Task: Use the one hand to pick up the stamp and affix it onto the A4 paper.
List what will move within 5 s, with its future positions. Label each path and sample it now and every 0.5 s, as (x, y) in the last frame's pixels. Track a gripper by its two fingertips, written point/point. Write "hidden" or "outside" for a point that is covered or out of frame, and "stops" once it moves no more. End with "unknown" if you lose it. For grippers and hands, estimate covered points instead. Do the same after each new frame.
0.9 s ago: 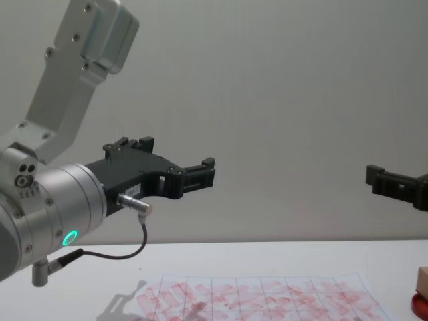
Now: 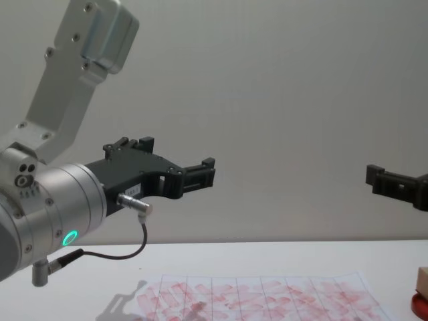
wooden block stamp: (425, 284) (425, 284) (425, 284) (425, 284) (425, 284) (425, 284) (425, 284) (425, 284) (424, 285) (414, 270) (382, 252)
right gripper: (371, 175)/(427, 162) (383, 184)/(427, 171) (395, 193)/(427, 180) (407, 202)/(427, 189) (414, 233)/(427, 216) (415, 262)/(427, 242) (414, 281)/(427, 259) (423, 287)/(427, 269) outside (408, 262)/(425, 256) (382, 251)/(400, 244)

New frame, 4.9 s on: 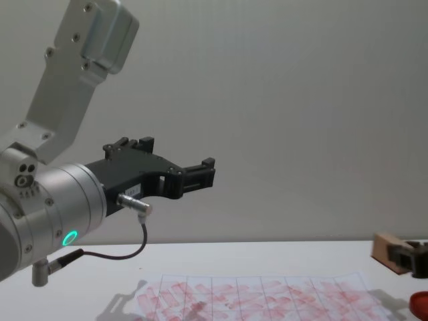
wooden block stamp: (391, 253) (343, 248) (308, 291) (306, 312) (307, 303) (311, 262) (339, 229) (386, 239) (423, 262) (426, 280) (425, 287)
right gripper: (391, 252)/(411, 245) (343, 248)/(360, 239) (311, 291)/(324, 280) (312, 320)/(326, 310) (313, 313)/(329, 301) (316, 269)/(331, 257) (344, 237)/(359, 225) (390, 247)/(401, 236) outside outside outside

